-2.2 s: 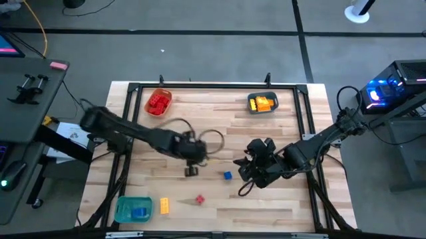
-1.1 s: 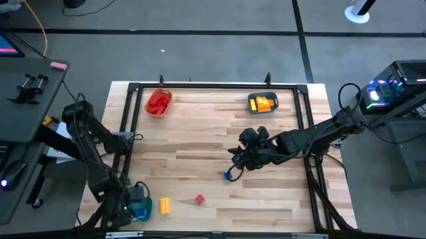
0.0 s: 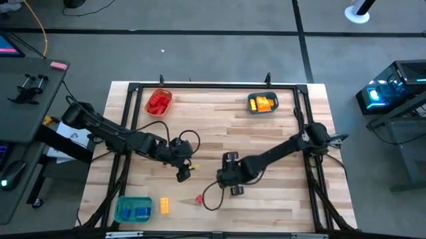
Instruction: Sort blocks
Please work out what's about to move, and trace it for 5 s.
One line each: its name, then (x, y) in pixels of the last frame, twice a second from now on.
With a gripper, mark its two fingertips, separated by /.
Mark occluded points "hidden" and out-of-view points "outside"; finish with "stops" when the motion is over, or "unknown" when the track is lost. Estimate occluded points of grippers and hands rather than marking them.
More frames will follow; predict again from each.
small blue block: (126, 213) (126, 213) (126, 213) (126, 213) (127, 212) (146, 199) (158, 195) stops
small blue block: hidden hidden hidden (202, 175) hidden (228, 160) (208, 169) (181, 185) (178, 188) (177, 190) (174, 192)
long blue block: (142, 212) (142, 212) (142, 212) (142, 212) hidden (161, 202) (174, 197) (174, 197) (173, 197) (172, 198) (169, 199)
teal plastic bin: (134, 210) (134, 210) (134, 210) (134, 210) (134, 209) (156, 198) (168, 193) stops
long yellow block: (164, 206) (164, 206) (164, 206) (164, 206) (164, 206) (177, 204) (188, 204) stops
robot's left gripper: (191, 158)/(195, 167) (191, 159)/(194, 169) (179, 142)/(182, 153) (146, 174)/(147, 182) (152, 203)/(152, 203) (174, 194)/(174, 194) (187, 162)/(187, 162) (165, 118)/(165, 118) (171, 124)/(171, 124) (172, 135)/(172, 135) (196, 179)/(196, 179)
robot's right gripper: (228, 178)/(228, 171) (226, 178)/(225, 171) (224, 178)/(224, 177) (201, 173)/(201, 173) (221, 161)/(221, 161) (228, 155)/(228, 155) (208, 166)/(208, 166) (178, 183)/(178, 183) (176, 188)/(177, 183) (188, 173)/(188, 165) (243, 171)/(243, 171)

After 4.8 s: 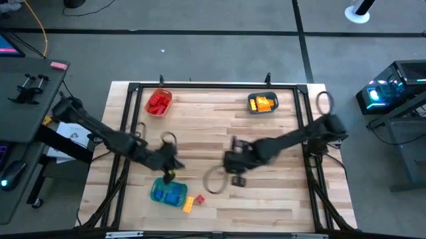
small blue block: (158, 195) (152, 196) (146, 197) (145, 198) (145, 198) (144, 200) (143, 203) stops
small blue block: (176, 191) (170, 193) (164, 196) (163, 196) (163, 196) (162, 197) (162, 197) (161, 198) hidden hidden hidden
long blue block: (172, 199) (165, 200) (159, 202) (158, 203) stops
teal plastic bin: (168, 193) (161, 194) (154, 196) (153, 197) (153, 197) (152, 199) stops
robot's left gripper: (184, 166)/(184, 166) (196, 186)/(196, 186) (177, 187)/(177, 187) (162, 182)/(162, 182) (162, 180)/(162, 180) (156, 187)/(156, 187) (163, 177)/(163, 177) (196, 201)/(196, 201) (187, 199)/(190, 203) (185, 194)/(194, 201) (187, 200)/(196, 205)
robot's right gripper: (231, 167)/(231, 166) (243, 175)/(243, 175) (242, 174)/(242, 174) (242, 174)/(242, 174) (237, 177)/(237, 177) (235, 187)/(235, 187) (234, 188)/(234, 188) (235, 192)/(235, 192) stops

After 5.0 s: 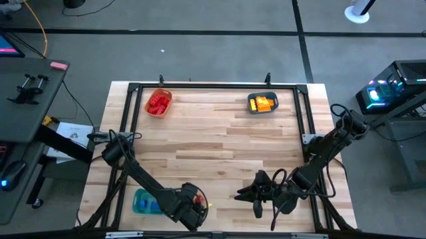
long yellow block: hidden hidden hidden hidden hidden (254, 99) (263, 92) hidden hidden (254, 103) (254, 103)
robot's left gripper: (187, 200)/(196, 205) (186, 200)/(196, 205) (190, 198)/(193, 201) (206, 151)/(208, 156) (241, 125)/(243, 128) (255, 91)/(257, 93) (263, 90)/(266, 93) (259, 93)/(264, 99) (247, 129)/(247, 139) (195, 122)/(199, 133) (173, 137)/(173, 149)
robot's right gripper: (237, 193)/(237, 193) (237, 192)/(237, 192) (236, 194)/(236, 194) (239, 178)/(239, 178) (258, 152)/(258, 152) (269, 122)/(269, 122) (257, 112)/(257, 112) (255, 117)/(255, 117) (264, 129)/(264, 129) (238, 154)/(239, 152) (203, 193)/(204, 182)

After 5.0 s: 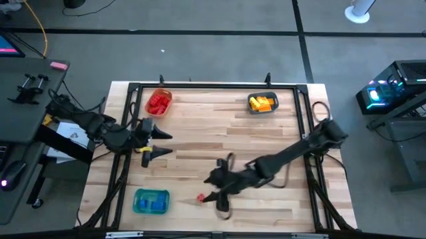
small red block: (201, 198) hidden hidden hidden hidden (162, 114) (160, 101) (160, 98) (176, 102) (202, 107) (204, 107)
robot's left gripper: (173, 137)/(173, 149) (171, 132)/(173, 144) (173, 130)/(176, 141) (177, 132)/(181, 144) (156, 104)/(155, 118) (147, 101)/(145, 117) (145, 89)/(148, 101) (153, 86)/(160, 95) (158, 88)/(166, 97) (165, 103)/(170, 114) (182, 96)/(188, 106)
robot's right gripper: (203, 193)/(204, 182) (200, 202)/(196, 192) (204, 202)/(199, 194) (202, 200)/(199, 194) (183, 176)/(183, 175) (164, 114)/(164, 114) (163, 97)/(163, 97) (162, 92)/(162, 92) (160, 90)/(164, 88) (170, 73)/(173, 71) (222, 80)/(227, 74)

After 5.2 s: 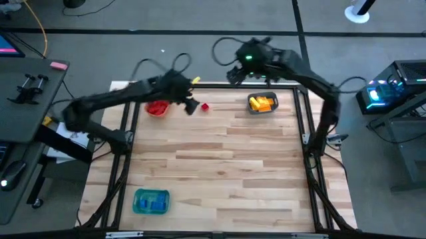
small red block: (204, 107) (204, 107) (204, 108) (204, 108) hidden hidden (158, 100) hidden hidden (160, 100) (160, 100)
robot's left gripper: (192, 95)/(198, 103) (203, 97)/(210, 103) (201, 106)/(207, 113) (202, 105)/(208, 111) (199, 104)/(201, 107) (161, 98)/(164, 100) (153, 101)/(161, 105) (182, 105)/(185, 111) (170, 121)/(166, 127) (170, 127)/(167, 132) (171, 129)/(169, 133)
robot's right gripper: (231, 71)/(239, 65) (238, 78)/(245, 72) (238, 80)/(245, 73) (236, 83)/(243, 76) (235, 86)/(241, 79) (236, 84)/(242, 77) (234, 83)/(240, 76) (244, 96)/(250, 88) (251, 106)/(257, 99) (265, 132)/(271, 128) (246, 130)/(247, 129)

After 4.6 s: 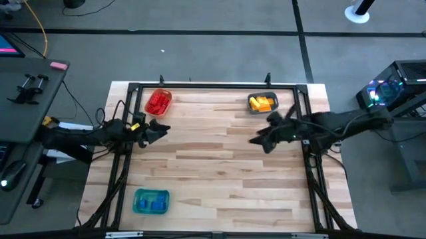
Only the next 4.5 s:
robot's right gripper: (255, 136)/(259, 133) (250, 130)/(250, 130) (257, 132)/(257, 132) (262, 138)/(262, 138) (268, 132)/(268, 131) stops

